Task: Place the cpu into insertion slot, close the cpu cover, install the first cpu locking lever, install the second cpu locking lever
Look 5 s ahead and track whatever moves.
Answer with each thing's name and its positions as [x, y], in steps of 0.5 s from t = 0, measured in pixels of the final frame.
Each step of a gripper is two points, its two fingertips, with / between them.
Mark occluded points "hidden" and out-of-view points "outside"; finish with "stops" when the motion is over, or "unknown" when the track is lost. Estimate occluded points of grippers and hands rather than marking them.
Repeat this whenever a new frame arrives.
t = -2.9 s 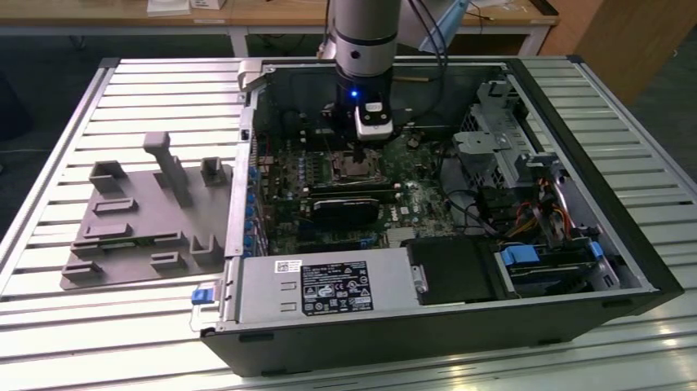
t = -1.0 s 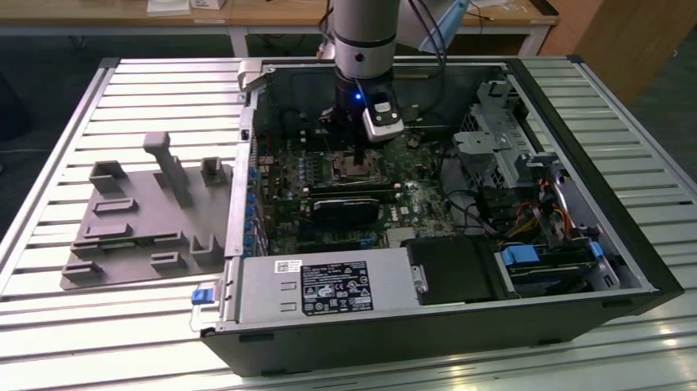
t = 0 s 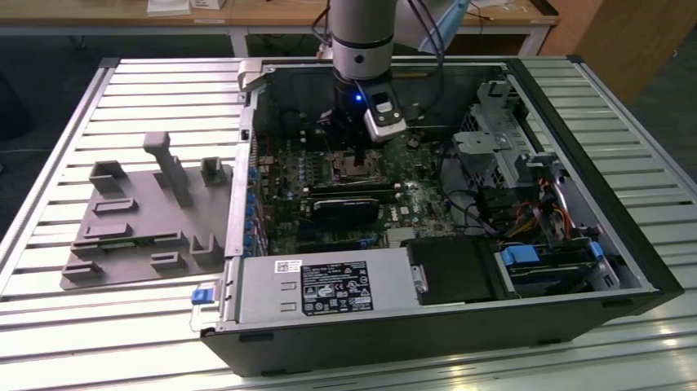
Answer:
gripper: [360, 165]/[360, 165] [360, 165]/[359, 165] [359, 166]/[359, 165] [359, 165]/[359, 165] [359, 165]/[359, 165] [357, 166]/[357, 166] [354, 166]/[353, 166] [350, 166]/[350, 166] [347, 167]/[347, 167] stops

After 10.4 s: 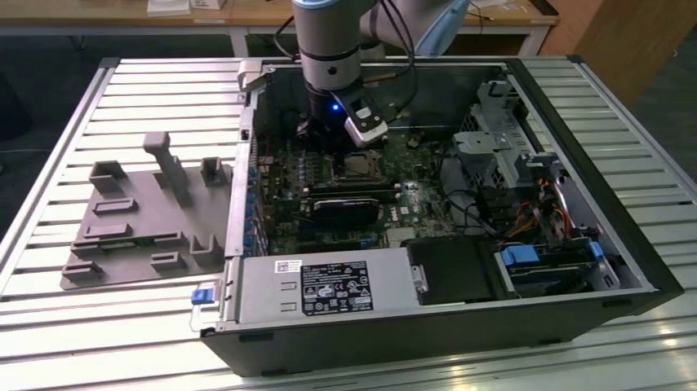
gripper: [341, 170]/[341, 170] [342, 170]/[342, 170] [343, 169]/[343, 169] [343, 167]/[343, 167] [343, 167]/[343, 167] [345, 166]/[345, 166] [351, 166]/[350, 166] [354, 166]/[354, 166] [354, 165]/[354, 165] [355, 162]/[355, 162] [355, 158]/[355, 158]

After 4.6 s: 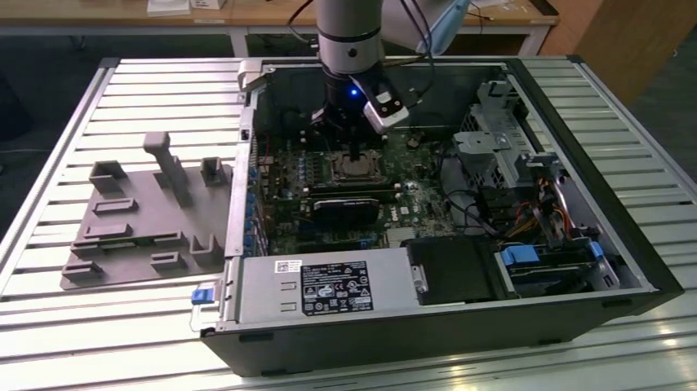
gripper: [355, 161]/[355, 161] [356, 157]/[355, 157] [356, 154]/[356, 154] [357, 151]/[357, 151] [357, 151]/[357, 151] [357, 151]/[357, 151] [357, 151]/[357, 151] [357, 150]/[357, 150] [357, 147]/[357, 147] stops

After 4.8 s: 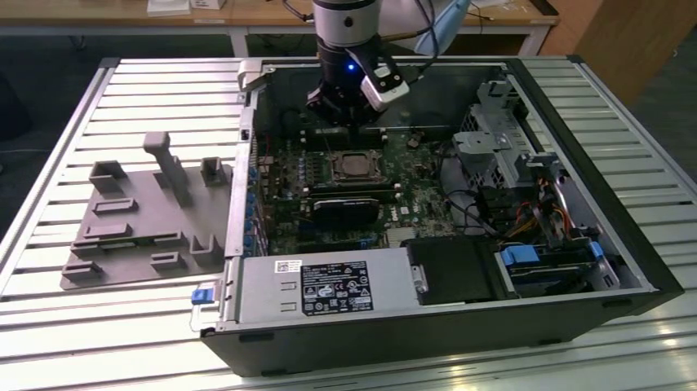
gripper: [355, 146]/[355, 146] [349, 146]/[349, 146] [342, 147]/[342, 147] [334, 147]/[334, 147] [331, 147]/[331, 147] [326, 147]/[326, 147] [322, 146]/[322, 146] [319, 144]/[319, 144] [316, 139]/[316, 139] [315, 134]/[315, 134] [314, 130]/[314, 130]

